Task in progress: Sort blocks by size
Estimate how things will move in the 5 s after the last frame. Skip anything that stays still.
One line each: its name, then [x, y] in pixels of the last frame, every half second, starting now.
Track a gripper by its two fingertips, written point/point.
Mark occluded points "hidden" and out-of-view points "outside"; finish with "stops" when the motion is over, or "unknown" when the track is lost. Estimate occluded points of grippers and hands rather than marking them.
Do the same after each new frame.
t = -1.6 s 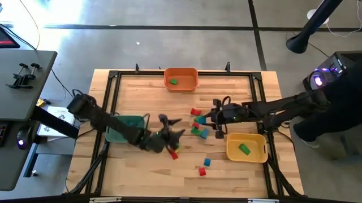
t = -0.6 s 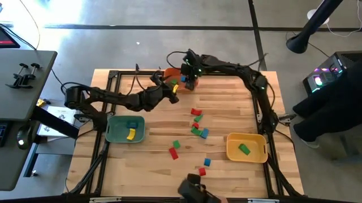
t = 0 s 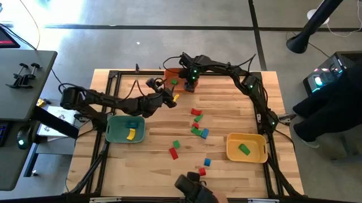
robot's left gripper: [167, 79]/[173, 86] [161, 93]/[168, 100] [164, 118]/[169, 127] [175, 140]/[177, 149] [176, 139]/[177, 148] [177, 137]/[178, 146] [177, 135]/[178, 143] [177, 134]/[178, 143] [179, 127]/[181, 136] [182, 118]/[185, 126] [182, 117]/[186, 125]
robot's right gripper: [187, 88]/[188, 83] [187, 80]/[189, 74] [200, 113]/[200, 105] [202, 129]/[202, 121] [203, 130]/[202, 123] [205, 133]/[204, 125] [205, 129]/[205, 121] [205, 129]/[205, 121] [205, 135]/[203, 127] [202, 126]/[202, 119] [196, 124]/[195, 117]

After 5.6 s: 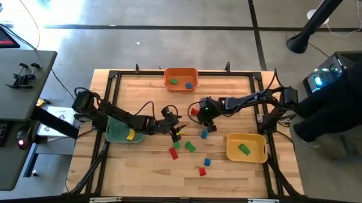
long green block: hidden hidden [205, 120] [205, 120] [215, 126] [234, 143] [241, 152] [239, 149] stops
robot's left gripper: [182, 117]/[186, 125] [182, 117]/[185, 125] [182, 117]/[185, 125] [182, 117]/[186, 125] [182, 117]/[185, 125] [182, 117]/[185, 125] [182, 117]/[185, 125] [182, 117]/[185, 125] [183, 118]/[187, 126] [186, 114]/[189, 122] [179, 98]/[183, 106]
robot's right gripper: [200, 124]/[198, 118] [207, 122]/[206, 116] [208, 123]/[207, 118] [206, 122]/[206, 121] [216, 128]/[216, 127] [241, 150]/[241, 149] [244, 154]/[244, 154] [241, 153]/[241, 150] [238, 141]/[240, 135] [215, 125]/[219, 117] [203, 115]/[205, 105]

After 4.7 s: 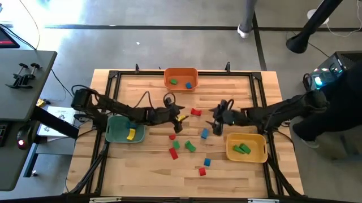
red arch block: [196, 112] [196, 112] [196, 112] [196, 112] [196, 112] [196, 112] [196, 112] [197, 114] [166, 123] [135, 131] hidden
robot's left gripper: [185, 107]/[188, 115] [179, 96]/[183, 104] [180, 94]/[184, 102] [193, 106]/[196, 114] [191, 103]/[194, 110] [190, 106]/[195, 111] [191, 110]/[195, 113] [195, 111]/[195, 111] [177, 118]/[177, 118] [129, 126]/[129, 126] [116, 131]/[116, 131]
robot's right gripper: [206, 121]/[209, 111] [202, 116]/[204, 106] [197, 119]/[199, 109] [202, 108]/[205, 98] [203, 110]/[206, 100] [203, 112]/[205, 102] [202, 118]/[204, 107] [204, 122]/[204, 111] [208, 123]/[209, 112] stops

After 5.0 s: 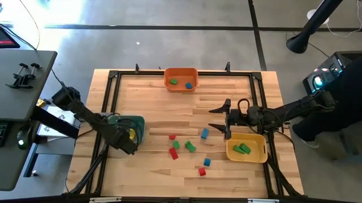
robot's left gripper: [116, 131]/[116, 131] [122, 126]/[123, 126] [119, 119]/[122, 125] [153, 116]/[156, 122] [177, 123]/[178, 130] [179, 125]/[180, 131] [180, 133]/[181, 140] [183, 124]/[185, 131] [180, 123]/[182, 130] [172, 126]/[174, 134] [172, 125]/[174, 132]
robot's right gripper: [208, 124]/[209, 112] [208, 124]/[209, 112] [208, 124]/[208, 112] [208, 125]/[208, 114] [205, 126]/[206, 115] [203, 128]/[204, 117] [202, 127]/[203, 117] [202, 127]/[203, 117] [202, 127]/[203, 117] [202, 127]/[204, 117] [207, 138]/[204, 128]

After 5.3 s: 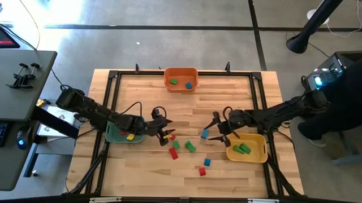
green arch block: [190, 147] [190, 147] [190, 147] [190, 147] [191, 147] [191, 146] [191, 145] [193, 139] [195, 132] [196, 127] [196, 127]
robot's left gripper: [173, 121]/[175, 129] [174, 119]/[177, 126] [174, 115]/[178, 122] [176, 110]/[180, 117] [177, 106]/[181, 113] [177, 106]/[181, 113] [177, 107]/[181, 114] [181, 116]/[183, 125] [194, 127]/[193, 136] [196, 124]/[196, 132] [196, 127]/[196, 130]
robot's right gripper: [208, 140]/[204, 130] [200, 150]/[193, 141] [198, 153]/[191, 146] [198, 151]/[191, 145] [198, 152]/[193, 148] [195, 150]/[193, 148] [195, 149]/[193, 147] [199, 132]/[199, 131] stops

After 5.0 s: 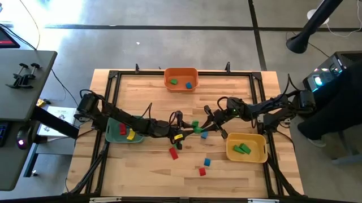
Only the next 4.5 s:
green arch block: [196, 127] [193, 126] [162, 126] hidden hidden [124, 138] stops
robot's left gripper: [196, 127]/[196, 130] [195, 128]/[195, 129] [163, 125]/[163, 125] [129, 134]/[129, 134] [127, 132]/[128, 133] [124, 127]/[127, 132] [162, 114]/[164, 120] [183, 113]/[184, 119] [185, 108]/[187, 114] [185, 109]/[187, 115]
robot's right gripper: [200, 132]/[200, 131] [202, 132]/[198, 126] [209, 132]/[203, 123] [207, 131]/[201, 123] [206, 131]/[201, 123] [204, 132]/[200, 123] [206, 138]/[202, 130] [204, 138]/[200, 129] [207, 140]/[200, 131] [207, 138]/[202, 132]

